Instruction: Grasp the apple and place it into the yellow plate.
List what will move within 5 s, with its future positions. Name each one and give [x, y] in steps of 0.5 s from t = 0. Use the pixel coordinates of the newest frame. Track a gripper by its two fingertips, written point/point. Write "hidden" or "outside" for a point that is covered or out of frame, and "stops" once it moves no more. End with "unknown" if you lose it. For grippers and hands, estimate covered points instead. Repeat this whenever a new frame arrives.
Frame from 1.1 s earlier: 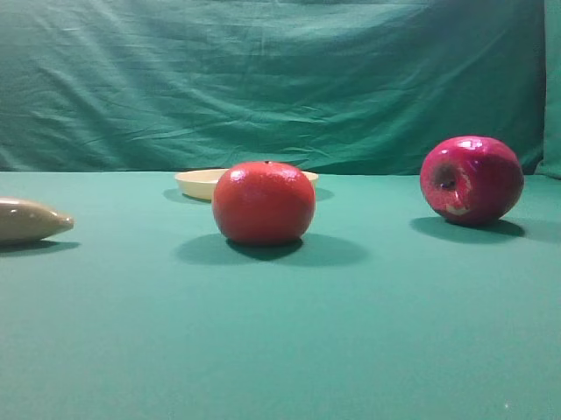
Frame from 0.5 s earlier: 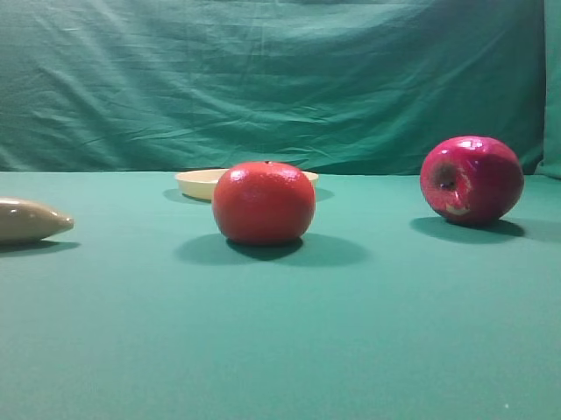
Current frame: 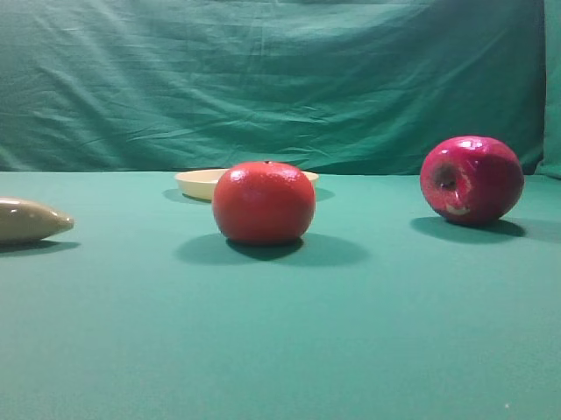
red apple: [472, 180] [472, 180] [472, 180] [472, 180] [472, 180] [472, 180] [472, 180] [464, 168] [429, 104] [295, 44] [253, 106]
black robot gripper: outside outside outside outside outside outside [441, 111]/[514, 115] [427, 169]/[508, 160] [404, 116]/[465, 108] [272, 54]/[323, 52] [230, 119]/[282, 115]

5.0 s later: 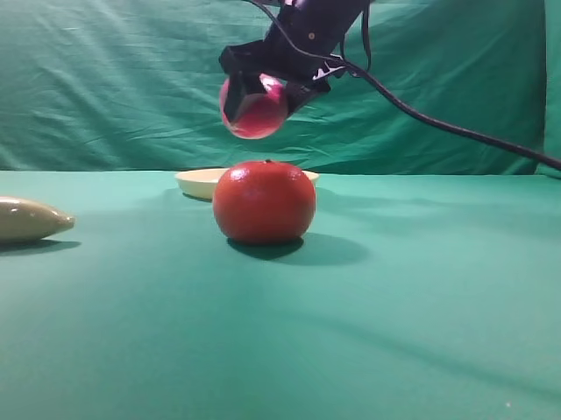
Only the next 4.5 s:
red apple: [253, 106] [250, 160] stops
black robot gripper: [230, 119]/[282, 115] [232, 61]/[292, 61] outside outside outside outside outside outside outside outside

